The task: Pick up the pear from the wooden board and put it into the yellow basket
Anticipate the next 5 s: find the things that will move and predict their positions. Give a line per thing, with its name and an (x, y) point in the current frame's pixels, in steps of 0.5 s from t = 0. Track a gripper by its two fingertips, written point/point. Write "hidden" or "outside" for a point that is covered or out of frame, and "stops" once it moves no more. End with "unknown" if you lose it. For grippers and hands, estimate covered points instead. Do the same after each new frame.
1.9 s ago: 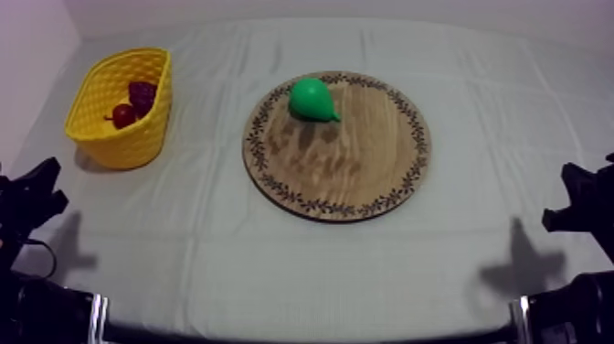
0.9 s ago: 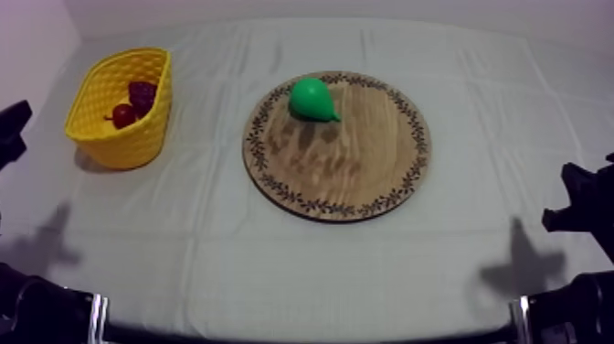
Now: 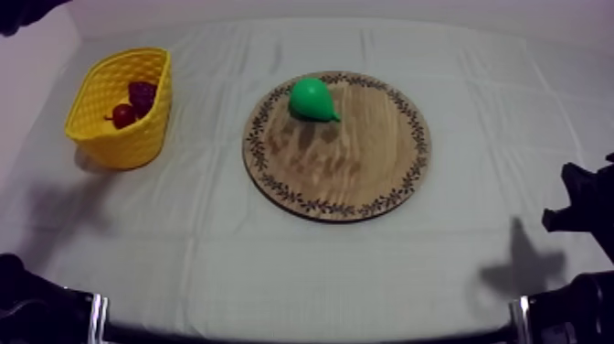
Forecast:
green pear: (313, 100) (313, 100) (313, 100) (313, 100) (313, 100) (313, 100) (313, 100) (313, 100) (313, 101) (314, 103) (297, 91)
robot's left gripper: outside outside (262, 15)/(262, 15) (300, 63)/(300, 63) (297, 68)/(304, 69) (268, 75)/(329, 76) (265, 84)/(329, 84) (275, 98)/(334, 99) (279, 99)/(334, 99) (286, 105)/(334, 106) (292, 93)/(331, 93)

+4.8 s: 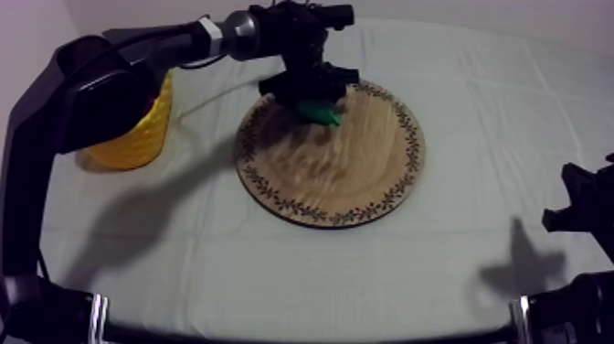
green pear: (315, 104) (271, 72) (227, 40) (128, 30) (92, 61) (93, 76) (107, 99) (124, 119) (138, 117) stops
robot's left gripper: (292, 105)/(332, 107) (279, 69)/(320, 69) (209, 46)/(252, 42) (110, 24)/(149, 17) (78, 66)/(114, 60) (85, 86)/(122, 80) (85, 78)/(123, 72) (70, 65)/(123, 51) (64, 30)/(76, 26) (30, 72)/(32, 71) (30, 135)/(30, 135)

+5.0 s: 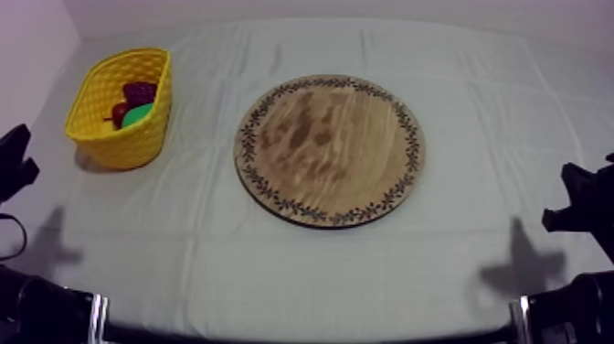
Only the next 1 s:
robot's left gripper: (30, 135)/(30, 135) (54, 161)/(54, 161) (57, 164)/(57, 164)

